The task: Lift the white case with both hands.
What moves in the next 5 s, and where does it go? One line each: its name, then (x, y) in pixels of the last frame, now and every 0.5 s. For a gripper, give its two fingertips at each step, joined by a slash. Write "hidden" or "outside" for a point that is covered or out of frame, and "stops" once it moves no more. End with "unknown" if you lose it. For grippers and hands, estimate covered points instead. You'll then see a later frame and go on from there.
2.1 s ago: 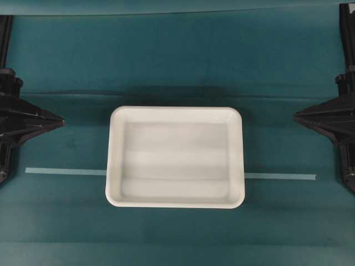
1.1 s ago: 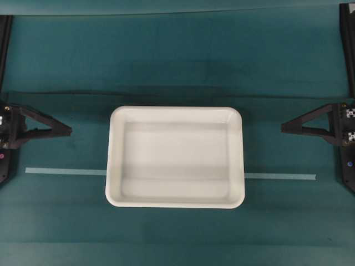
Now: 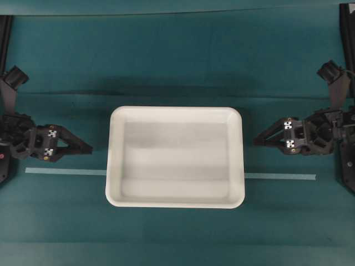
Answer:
white rectangular tray case: (175, 157) (175, 157) (175, 157) (176, 157) (177, 157) (178, 157) (179, 152) (180, 146) (181, 140) (189, 129) (198, 118)
robot's left gripper: (88, 149)/(99, 152) (101, 153)/(114, 157) (112, 153)/(127, 158) (114, 152)/(129, 157) (120, 154)/(122, 154) (121, 154)/(123, 155) (120, 156)/(122, 156) (111, 145)/(114, 145) (101, 134)/(104, 133) (94, 116)/(97, 115) (97, 109)/(100, 108)
robot's right gripper: (248, 140)/(263, 142) (240, 146)/(257, 148) (232, 147)/(250, 149) (222, 145)/(239, 148) (232, 151)/(235, 152) (231, 151)/(235, 152) (239, 151)/(243, 152) (245, 144)/(248, 146) (254, 125)/(258, 128) (284, 106)/(287, 110) (293, 100)/(296, 105)

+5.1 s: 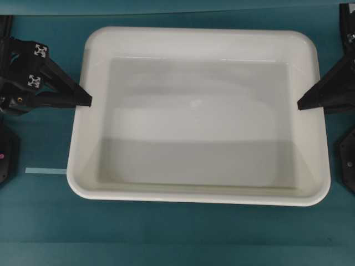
white rectangular tray case: (200, 116) (195, 126) (192, 143) (187, 151) (179, 154) (174, 155) (176, 156) (178, 157) stops
robot's left gripper: (97, 109)/(100, 108) (98, 110)/(101, 109) (110, 137)/(113, 137) (110, 147)/(113, 148) (111, 152)/(114, 153) (105, 149)/(108, 149) (109, 153)/(112, 153) (112, 154)/(115, 154) (116, 155)/(119, 154) (106, 158)/(133, 158) (105, 152)/(130, 155)
robot's right gripper: (293, 100)/(296, 105) (289, 103)/(292, 107) (264, 137)/(268, 139) (255, 147)/(259, 149) (240, 151)/(244, 152) (233, 153)/(237, 154) (236, 155)/(241, 156) (238, 152)/(242, 153) (235, 150)/(253, 154) (229, 149)/(254, 154) (229, 144)/(252, 149)

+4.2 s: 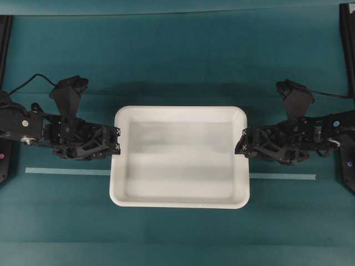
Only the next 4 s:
robot's left gripper: (115, 155)/(120, 155) (109, 158)/(136, 158) (103, 149)/(126, 156) (102, 138)/(116, 155) (97, 124)/(102, 150) (71, 106)/(62, 144) (56, 99)/(43, 139) (58, 105)/(44, 146) (58, 108)/(44, 148)
robot's right gripper: (230, 149)/(255, 154) (228, 149)/(252, 153) (230, 139)/(251, 141) (243, 131)/(256, 119) (263, 125)/(267, 100) (307, 124)/(301, 81) (315, 125)/(309, 81) (314, 127)/(308, 83) (313, 130)/(306, 86)

